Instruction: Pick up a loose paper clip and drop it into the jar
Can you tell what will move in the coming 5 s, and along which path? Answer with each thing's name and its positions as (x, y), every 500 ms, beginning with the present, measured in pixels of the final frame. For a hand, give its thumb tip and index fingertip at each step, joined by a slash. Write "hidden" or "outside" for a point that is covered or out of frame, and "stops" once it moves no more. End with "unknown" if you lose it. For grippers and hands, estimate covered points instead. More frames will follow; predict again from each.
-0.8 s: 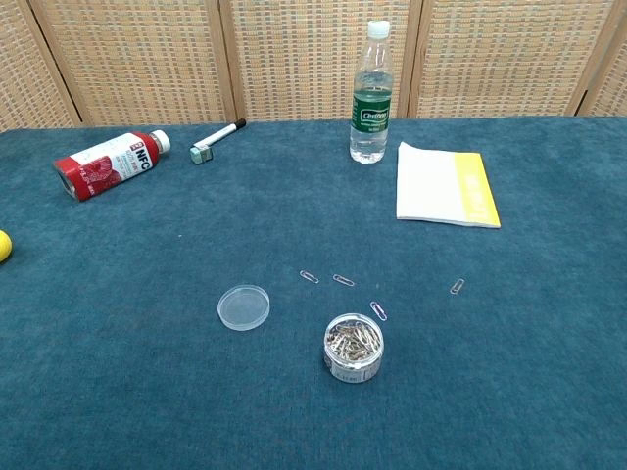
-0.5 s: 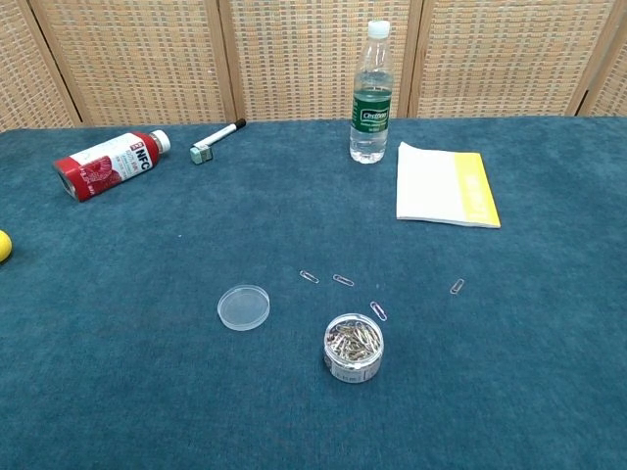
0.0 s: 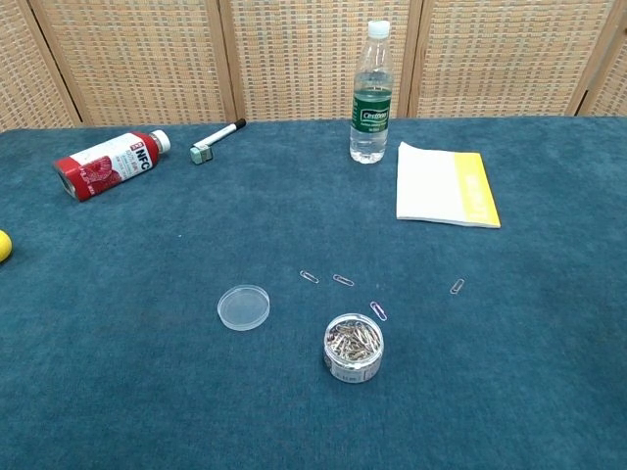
silver paper clip: (458, 287) (458, 287) (458, 287) (458, 287) (458, 287) (460, 289) (455, 274) (401, 266) (343, 306) (344, 325) (349, 337)
five-fingered robot hand: outside (483, 246)/(459, 225) (465, 277)/(446, 260) (468, 291)/(450, 275) (463, 294)/(448, 281) (461, 294)/(456, 287) (454, 279)/(452, 272) (399, 272)/(397, 265) (342, 311)/(338, 304) (343, 330)/(339, 324) (355, 342)/(342, 328)

